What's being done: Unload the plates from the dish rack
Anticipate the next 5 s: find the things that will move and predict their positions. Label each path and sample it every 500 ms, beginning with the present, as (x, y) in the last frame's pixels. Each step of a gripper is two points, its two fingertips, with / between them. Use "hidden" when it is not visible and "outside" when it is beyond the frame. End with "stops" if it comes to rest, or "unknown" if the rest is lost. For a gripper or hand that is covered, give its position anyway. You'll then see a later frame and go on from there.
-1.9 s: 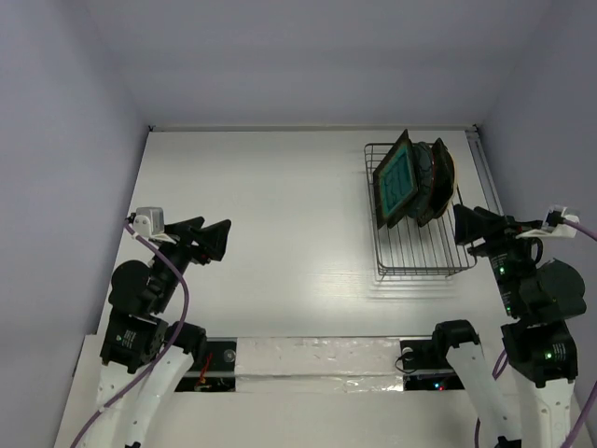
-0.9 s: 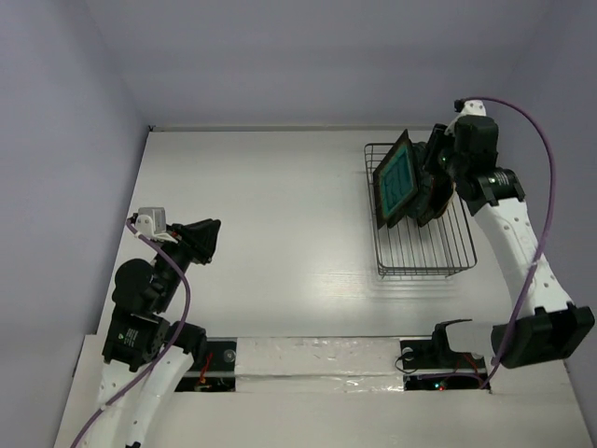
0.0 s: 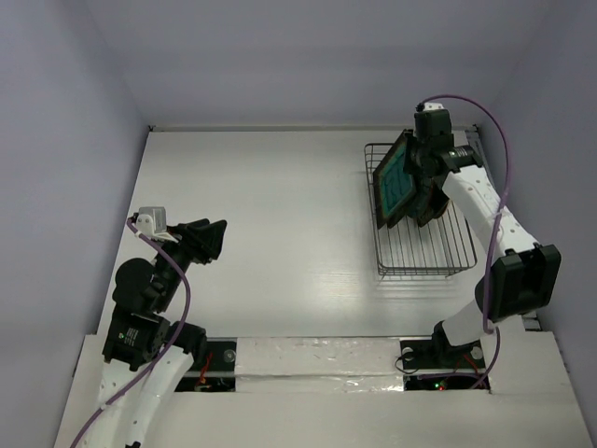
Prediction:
square teal plate with brown rim: (396, 179) (396, 179) (396, 179) (394, 180) (399, 147) (306, 140) (231, 175) (231, 187) (235, 197) stops
right gripper: (404, 169)/(414, 171) (396, 169)/(408, 171) (396, 168)/(408, 169) (396, 171)/(403, 171) (409, 148)/(415, 149) (329, 135)/(335, 143) (249, 167)/(255, 173) (250, 179)/(255, 184) (243, 190)/(260, 201) (248, 186)/(265, 195) (349, 169)/(362, 177)

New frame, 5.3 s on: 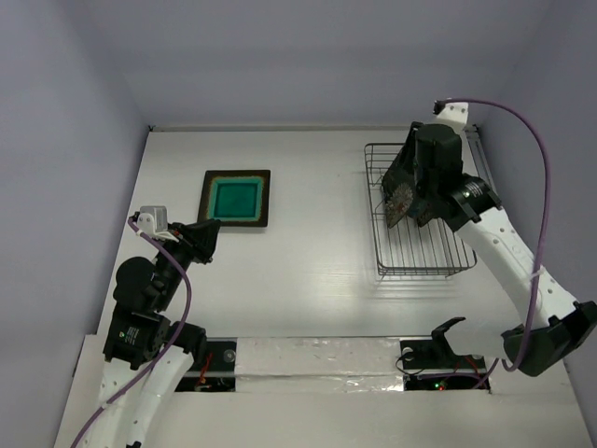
square black floral plate: (401, 183) (401, 183) (400, 182) (408, 163) (381, 144) (298, 162) (244, 188) (239, 192) (237, 195) stops
right gripper: (410, 159)/(422, 165) (399, 173)/(411, 176) (398, 171)/(406, 173) (411, 157)/(417, 159) (398, 151)/(404, 154) (326, 169)/(331, 174) (272, 187)/(277, 193) (264, 191)/(269, 197) (258, 190)/(266, 200) (258, 189)/(270, 202) (307, 187)/(319, 194)

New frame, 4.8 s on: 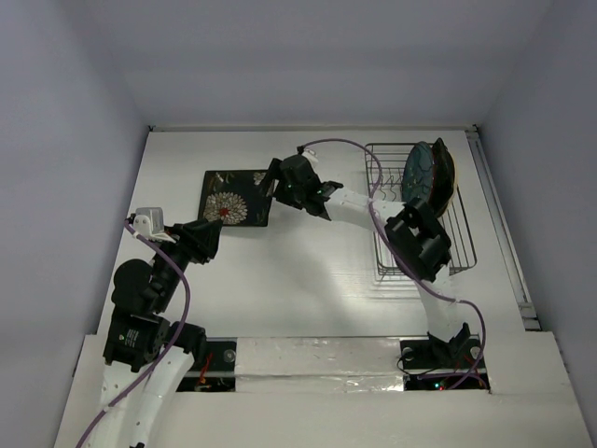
round dark blue plate: (418, 180) (418, 180) (418, 180) (418, 180) (423, 182) (398, 158) (310, 258) (299, 265) stops
right gripper: (261, 189)/(274, 198) (378, 183)/(387, 189) (419, 178)/(429, 184) (418, 180)/(428, 183) (420, 180)/(425, 182) (422, 179)/(427, 183) (334, 245)/(340, 251) (321, 251)/(327, 256) (324, 256)/(331, 260) (320, 243)/(334, 246) (417, 178)/(429, 184)

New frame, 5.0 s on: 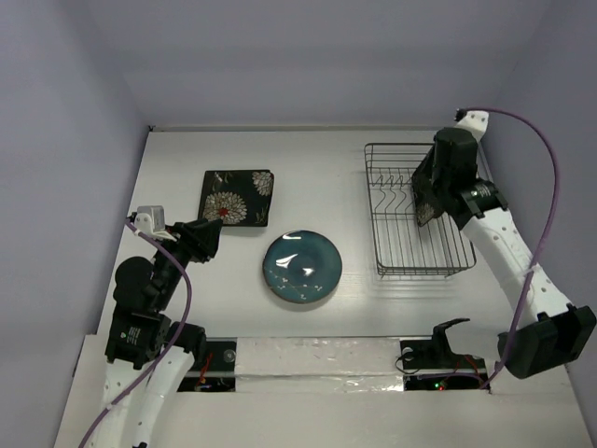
square black floral plate: (433, 182) (433, 182) (433, 182) (425, 179) (433, 170) (341, 158) (249, 191) (238, 194) stops
wire dish rack: (419, 210) (419, 210) (419, 210) (406, 205) stops
right gripper: (417, 177)/(429, 184) (428, 164)/(439, 168) (429, 165)/(440, 168) (425, 168)/(432, 170) (431, 163)/(437, 165) (356, 155)/(361, 161) (267, 186)/(273, 192) (256, 190)/(261, 197) (246, 189)/(263, 201) (286, 183)/(302, 193) (395, 174)/(409, 185)

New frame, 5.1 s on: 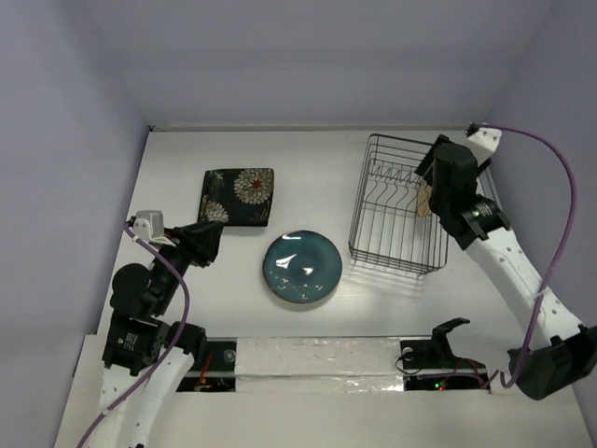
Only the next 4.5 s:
round cream plate with bird design: (434, 182) (434, 182) (434, 182) (437, 181) (392, 195) (317, 227) (298, 260) (303, 256) (306, 261) (304, 266)
right gripper: (417, 172)/(431, 184) (420, 183)/(433, 189) (419, 175)/(433, 183) (423, 174)/(431, 179) (392, 190)/(398, 195) (339, 219)/(345, 225) (315, 245)/(321, 249) (317, 244)/(326, 248) (321, 252)/(339, 247) (339, 213)/(354, 231)

